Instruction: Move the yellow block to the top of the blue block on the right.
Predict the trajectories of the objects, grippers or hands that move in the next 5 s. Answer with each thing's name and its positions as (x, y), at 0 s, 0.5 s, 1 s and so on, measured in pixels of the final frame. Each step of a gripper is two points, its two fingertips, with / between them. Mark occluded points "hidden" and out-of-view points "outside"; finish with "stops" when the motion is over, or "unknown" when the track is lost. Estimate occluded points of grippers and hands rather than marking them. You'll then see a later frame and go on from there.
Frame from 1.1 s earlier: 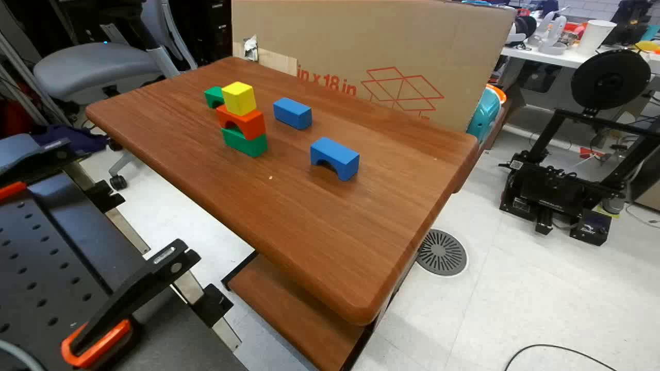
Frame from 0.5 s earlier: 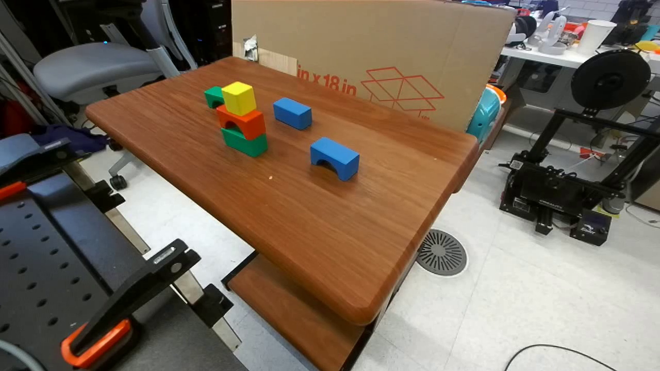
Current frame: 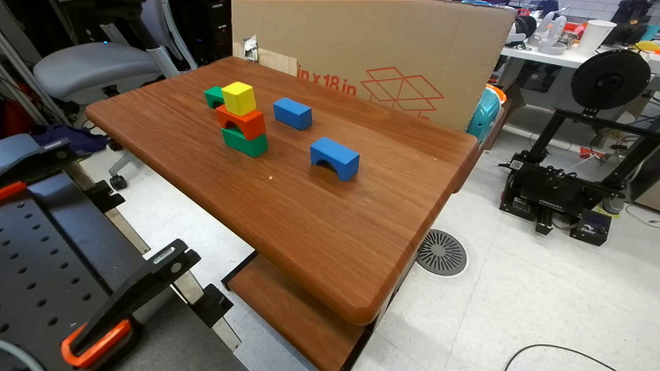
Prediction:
yellow cube block: (239, 99) (239, 99) (239, 99) (239, 99) (239, 99) (239, 99) (239, 99) (239, 99) (239, 99) (241, 97) (260, 102)
gripper: outside outside outside outside (159, 32)/(106, 24) (221, 76)/(164, 63) (252, 96)/(197, 81) (262, 104)/(211, 90) (254, 110)/(232, 104) (247, 109)/(229, 104) (274, 110)/(255, 103)

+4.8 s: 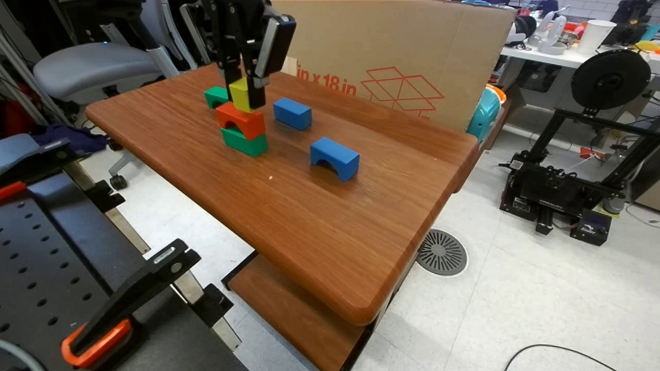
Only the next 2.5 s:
yellow cube block: (245, 96) (280, 112) (300, 131) (324, 138) (336, 136) (337, 136)
gripper: (258, 107)/(240, 101) (292, 126)/(272, 118) (310, 144)/(291, 136) (332, 152)/(313, 143) (344, 151)/(325, 141) (360, 149)/(312, 127)

